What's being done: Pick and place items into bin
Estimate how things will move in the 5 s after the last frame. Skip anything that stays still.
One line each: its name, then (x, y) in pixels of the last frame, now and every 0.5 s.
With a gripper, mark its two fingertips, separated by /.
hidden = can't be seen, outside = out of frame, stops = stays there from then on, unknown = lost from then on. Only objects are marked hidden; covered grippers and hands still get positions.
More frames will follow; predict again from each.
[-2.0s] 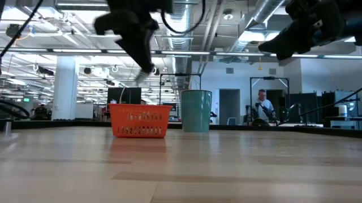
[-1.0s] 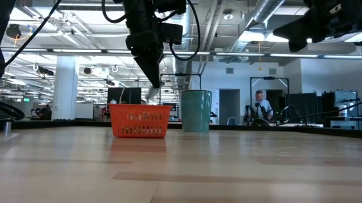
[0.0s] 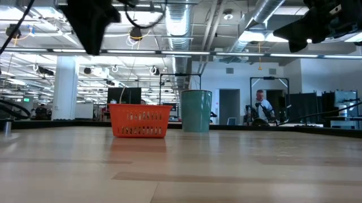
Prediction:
small whitish packet: hidden hidden hidden hidden hidden hidden hidden (106, 32) (140, 70) (141, 108) hidden
robot's left gripper: (96, 57)/(90, 56) (16, 55)/(1, 51) outside outside outside outside outside (109, 34)/(109, 34) (144, 70)/(144, 70) (147, 77)/(147, 77) (83, 60)/(82, 58)

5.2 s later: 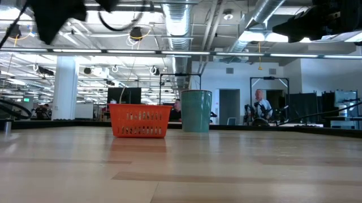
small whitish packet: hidden hidden hidden hidden hidden hidden hidden (9, 72) (84, 64) (141, 72) (151, 89)
robot's left gripper: (44, 44)/(39, 41) outside outside outside outside outside outside outside (120, 52)/(120, 52) (142, 79)/(142, 79) (150, 86)/(149, 87)

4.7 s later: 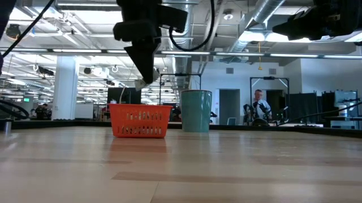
small whitish packet: (147, 80) (154, 94) (161, 109) stops
robot's left gripper: (149, 84)/(149, 84) (140, 88)/(138, 88) (23, 59)/(11, 52) outside outside outside outside outside outside outside outside

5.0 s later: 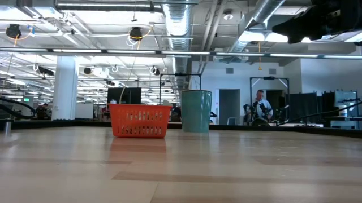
small whitish packet: hidden (131, 12) (148, 70) hidden hidden hidden hidden hidden hidden hidden hidden
robot's left gripper: outside (132, 19)/(132, 19) (146, 76)/(146, 76) (149, 83)/(149, 83) (143, 71)/(142, 70) outside outside outside outside outside outside
robot's right gripper: (272, 29)/(272, 29) (272, 29)/(272, 29) (272, 29)/(272, 29) (273, 30)/(273, 30) (273, 30)/(273, 30) (274, 35)/(273, 35) (273, 34)/(273, 34) (272, 27)/(272, 27) (271, 21)/(271, 21) (271, 22)/(271, 22) (268, 30)/(268, 30)

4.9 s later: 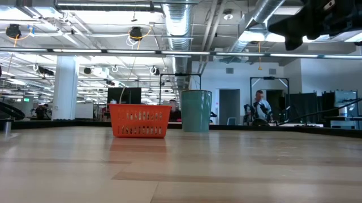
robot's left gripper: outside outside outside (90, 7)/(90, 7) (90, 14)/(90, 14) (93, 24)/(93, 24) (95, 47)/(95, 47) stops
robot's right gripper: (269, 28)/(269, 28) (266, 27)/(266, 27) outside outside outside outside (290, 47)/(290, 47) stops

